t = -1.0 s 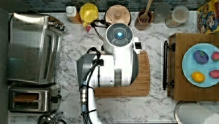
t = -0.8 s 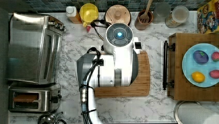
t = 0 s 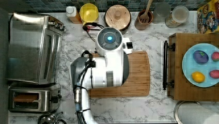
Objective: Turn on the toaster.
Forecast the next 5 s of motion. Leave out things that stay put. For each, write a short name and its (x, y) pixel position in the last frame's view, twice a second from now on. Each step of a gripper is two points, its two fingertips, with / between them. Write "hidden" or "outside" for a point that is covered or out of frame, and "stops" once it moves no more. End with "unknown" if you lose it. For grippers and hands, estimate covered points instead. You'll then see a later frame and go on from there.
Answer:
gripper: (109, 58)/(107, 56) (89, 64)/(86, 62) (74, 81)/(71, 80) (63, 93)/(60, 93) (56, 97)/(52, 97) (61, 100)/(58, 100) (62, 101)/(58, 102) (59, 101)/(56, 101) (58, 96)/(54, 96) (60, 96)/(57, 97) (61, 97)/(58, 97)

